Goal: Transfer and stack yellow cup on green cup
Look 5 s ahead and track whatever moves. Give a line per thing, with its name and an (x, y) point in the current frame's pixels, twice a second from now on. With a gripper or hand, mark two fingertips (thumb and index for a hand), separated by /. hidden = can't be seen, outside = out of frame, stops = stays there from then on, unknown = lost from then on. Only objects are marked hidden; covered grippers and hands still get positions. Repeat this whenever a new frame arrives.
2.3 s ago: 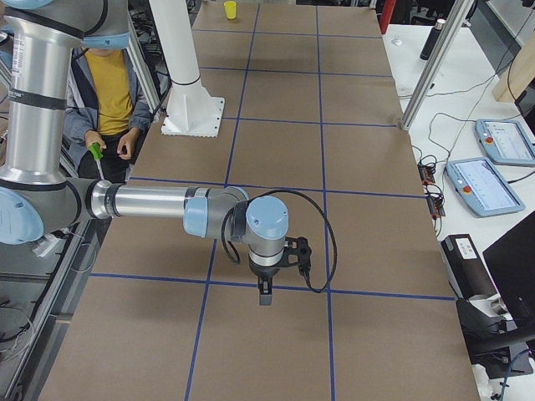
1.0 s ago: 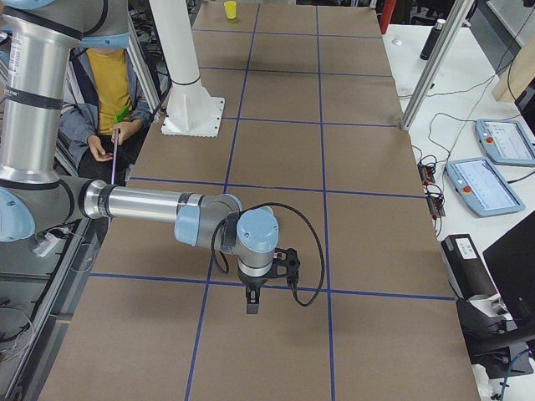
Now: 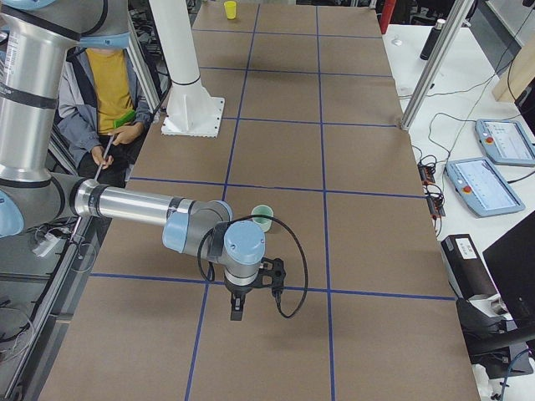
human hand on the right: (112, 132)/(114, 144) (115, 127)/(113, 139) (117, 122)/(112, 133) (120, 119)/(113, 130) (122, 120)/(116, 131) (123, 120)/(118, 130) (124, 119)/(118, 129) (124, 111)/(118, 128) stops
robot's left gripper: outside outside outside outside outside outside outside (228, 3)/(238, 0) (228, 3)/outside (230, 3)/(240, 0) (231, 5)/(242, 2)

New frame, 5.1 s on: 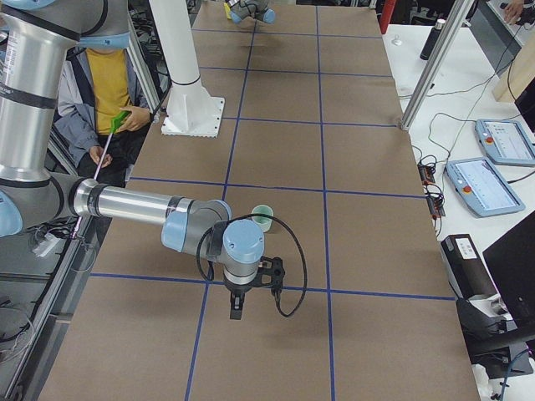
reacher stick with green handle: (96, 176) (96, 176) (96, 176) (96, 175) (96, 175) (96, 175) (96, 175) (95, 178) (93, 181) (88, 187) (82, 192)
human hand on the left: (107, 155)/(110, 161) (107, 155)/(110, 161) (107, 155)/(110, 161) (107, 155)/(110, 160) (107, 155)/(110, 160) (107, 155)/(110, 160) (107, 155)/(110, 160) (107, 155)/(110, 161) (107, 156)/(109, 161) (104, 161)/(108, 168) (101, 166)/(107, 174)
human hand on the right: (121, 109)/(116, 130) (122, 107)/(116, 129) (122, 105)/(117, 128) (123, 104)/(117, 126) (122, 104)/(117, 126) (122, 104)/(117, 126) (122, 105)/(117, 126) (125, 110)/(121, 126) (127, 116)/(124, 127) (121, 127)/(121, 136) (115, 137)/(118, 146)
robot's left gripper: (231, 5)/(242, 3) (230, 7)/(240, 5) (227, 8)/(237, 5) (225, 9)/(235, 6) (224, 9)/(233, 6) (224, 8)/(231, 6) (223, 4)/(229, 3) outside outside outside outside
robot's right gripper: (239, 280)/(236, 311) (241, 279)/(238, 310) (241, 279)/(239, 310) (242, 278)/(240, 309) (243, 277)/(242, 308) (246, 276)/(245, 307) (247, 275)/(246, 306) (247, 274)/(246, 305) (250, 270)/(249, 301) (256, 264)/(256, 295) (264, 262)/(267, 293)

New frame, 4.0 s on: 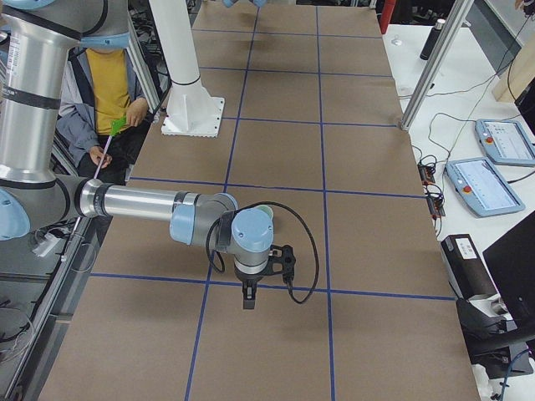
yellow cup: hidden hidden hidden hidden hidden (357, 4) (353, 19) (344, 45) (324, 53) (303, 61) (285, 68)
reacher stick with green handle: (94, 181) (88, 186) (82, 191) (79, 191) (77, 184) (65, 153) (61, 116) (65, 81) (60, 74) (56, 67) (53, 60)
human hand on the left: (107, 155)/(110, 161) (104, 161)/(108, 168) (102, 166)/(107, 174) (104, 167)/(109, 176) (110, 165)/(114, 172) (112, 165)/(116, 172) (114, 165)/(117, 171) (115, 164)/(119, 169) (115, 164)/(118, 169) (114, 163)/(118, 168) (113, 159)/(117, 164)
human hand on the right: (127, 115)/(125, 126) (121, 126)/(121, 136) (116, 137)/(118, 146) (113, 141)/(117, 150) (114, 138)/(119, 148) (112, 131)/(117, 142) (111, 124)/(113, 136) (113, 119)/(110, 131) outside outside outside
robot's left gripper: outside outside outside outside outside outside (361, 12)/(362, 19) (346, 45)/(340, 53) (302, 73)/(290, 77) (288, 73)/(273, 74) (293, 71)/(278, 72)
robot's right gripper: (250, 270)/(249, 301) (256, 264)/(256, 295) (263, 262)/(266, 293) (268, 261)/(273, 292) (278, 260)/(286, 289) (281, 255)/(290, 284) (285, 250)/(296, 279) (295, 238)/(308, 266) (311, 201)/(328, 225) (323, 147)/(341, 169) (317, 95)/(327, 118)

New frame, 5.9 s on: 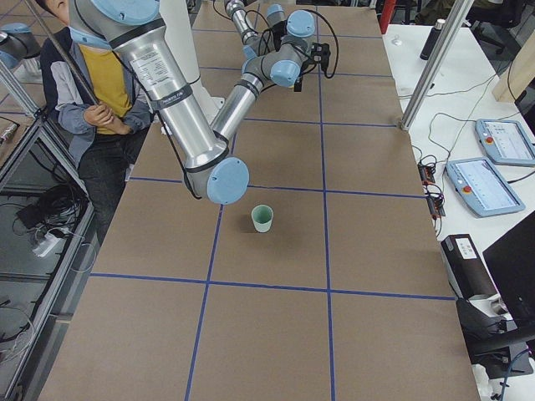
yellow cup: hidden hidden (294, 79) (294, 79) (294, 79) (295, 79) (296, 80) (297, 80) (305, 82) (321, 96) (328, 110)
reacher stick with green handle: (64, 55) (58, 63) (61, 65) (78, 56) (92, 48) (79, 39) (65, 31) (50, 22) (51, 16) (50, 13) (48, 11)
human hand on the left: (105, 107)/(112, 115) (102, 112)/(107, 121) (103, 115)/(107, 125) (113, 116)/(118, 125) (121, 115)/(124, 124) (106, 107)/(111, 114) (91, 100)/(99, 105) (76, 93)/(87, 95) (74, 86)/(85, 88) (71, 84)/(82, 87) (68, 83)/(79, 87)
human hand on the right: (105, 114)/(99, 124) (103, 109)/(99, 121) (102, 100)/(99, 113) (101, 86)/(98, 95) (101, 73)/(97, 78) (106, 92)/(103, 98) (113, 116)/(110, 122) (119, 139)/(118, 146) stops
robot's left gripper: (299, 73)/(284, 77) (300, 75)/(286, 79) (301, 76)/(286, 80) (301, 76)/(286, 80) (301, 76)/(286, 80) (301, 77)/(286, 80) (301, 77)/(286, 81) (302, 76)/(284, 81) (303, 76)/(283, 81) (311, 76)/(293, 82) (331, 68)/(316, 78)
robot's right gripper: (298, 69)/(297, 90) (295, 71)/(293, 91) (294, 74)/(293, 93) (295, 76)/(295, 93) (294, 78)/(295, 91) (294, 79)/(295, 89) (296, 80)/(297, 87) (299, 84)/(299, 85) (305, 85)/(305, 86) (325, 97)/(325, 98) (332, 117)/(332, 118)

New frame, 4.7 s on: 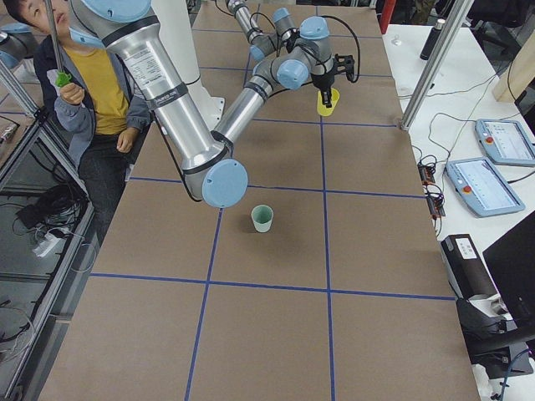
yellow cup: (328, 102) (328, 114) (328, 127) (324, 144) (315, 165) (305, 177) (293, 183) (282, 189) (277, 193) (273, 198) (269, 202)
robot's left gripper: (318, 74)/(300, 82) (334, 64)/(320, 74) (331, 42)/(320, 52) (314, 11)/(307, 20) outside/(300, 3) outside outside stops
robot's right gripper: (329, 105)/(329, 106) (333, 121)/(333, 122) (332, 131)/(332, 132) (328, 145)/(328, 146) (321, 166)/(322, 167) (307, 189)/(307, 191) (297, 194)/(297, 195) (285, 194)/(286, 196) (270, 202)/(270, 203) (270, 207)/(270, 208) (270, 208)/(270, 209)

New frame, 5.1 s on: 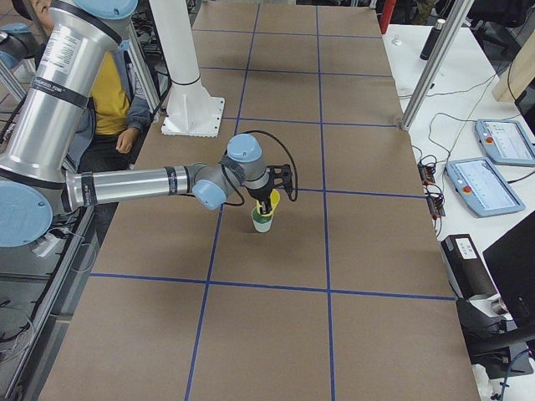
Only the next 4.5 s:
yellow cup: (268, 203) (266, 204) (264, 206) (264, 207) (264, 209) (265, 211) (266, 213) (264, 214) stops
reacher stick with green handle: hidden hidden (64, 219) (72, 219) (88, 219) (98, 219) stops
human hand on the left: outside outside (89, 150)/(92, 159) (93, 154)/(93, 163) (99, 163)/(95, 170) (104, 170)/(97, 175) (103, 170)/(97, 175) (99, 169)/(99, 175) (96, 169)/(101, 175) (95, 169)/(101, 175)
human hand on the right: (120, 142)/(118, 150) (119, 142)/(118, 150) (119, 142)/(117, 150) (119, 122)/(116, 126) (118, 85)/(115, 82) (118, 60)/(115, 53) stops
robot's right gripper: (270, 208)/(270, 209) (268, 210)/(268, 211) (265, 212)/(265, 213) (265, 212)/(265, 213) (265, 215)/(265, 216) (267, 216)/(267, 217) (268, 217)/(268, 219) (268, 212)/(269, 222) (275, 199)/(277, 221) (282, 216)/(286, 240)

